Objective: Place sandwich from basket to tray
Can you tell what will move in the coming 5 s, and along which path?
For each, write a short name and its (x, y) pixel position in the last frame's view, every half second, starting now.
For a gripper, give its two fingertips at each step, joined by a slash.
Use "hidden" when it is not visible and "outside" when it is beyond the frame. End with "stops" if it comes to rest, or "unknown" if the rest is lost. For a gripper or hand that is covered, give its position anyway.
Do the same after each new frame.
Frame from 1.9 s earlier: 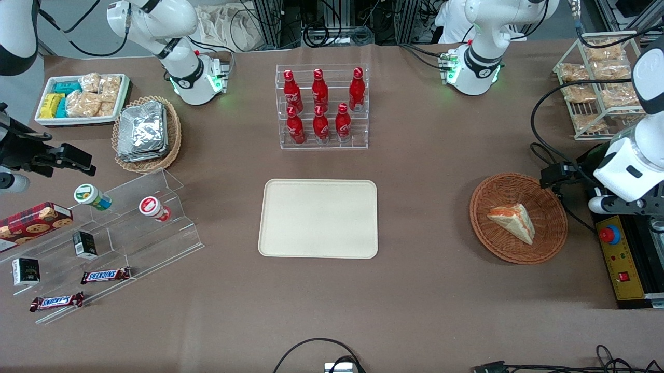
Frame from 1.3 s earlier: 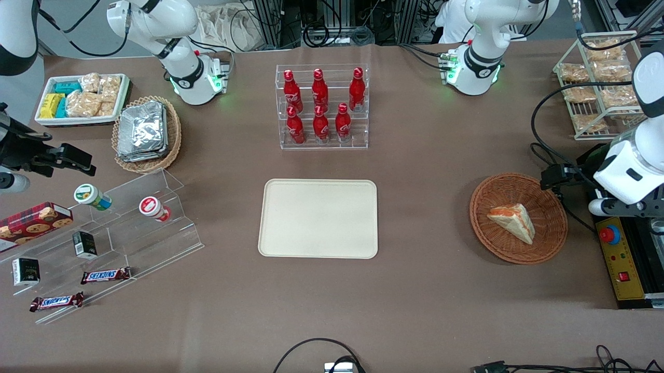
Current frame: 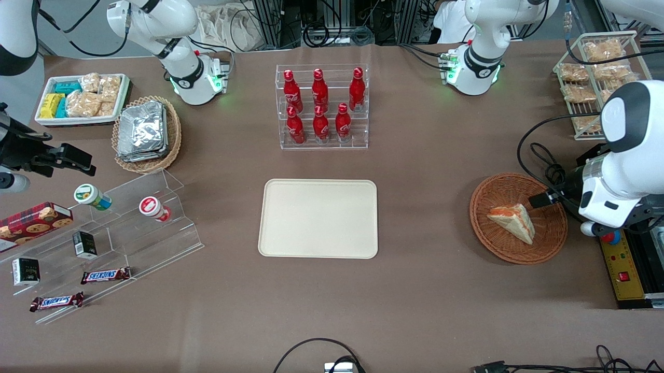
wrapped triangular sandwich: (514, 222) (514, 222) (514, 222) (514, 222) (516, 222) (520, 223) (523, 224) (520, 224) (517, 224) (479, 225) (425, 227)
gripper: (532, 201)/(564, 188) (525, 207)/(554, 193) (522, 215)/(544, 195) (512, 220)/(530, 198) (505, 219)/(522, 198) (508, 220)/(518, 207) (518, 221)/(523, 213) (535, 218)/(540, 213) (529, 214)/(536, 211) (472, 208)/(480, 207) (405, 208)/(412, 208)

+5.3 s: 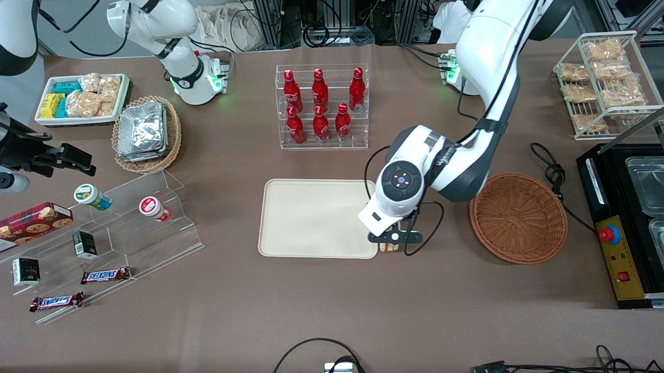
wrapped triangular sandwich: (392, 228) hidden (366, 220) (366, 220) hidden (366, 220) stops
gripper: (388, 215)/(395, 215) (371, 208)/(377, 209) (364, 209)/(369, 209) (353, 209)/(376, 209) (357, 217)/(386, 216) (381, 211)/(413, 208) (413, 185)/(445, 182) (463, 171)/(499, 170) (506, 173)/(544, 172) (527, 184)/(567, 181) (526, 189)/(566, 187)

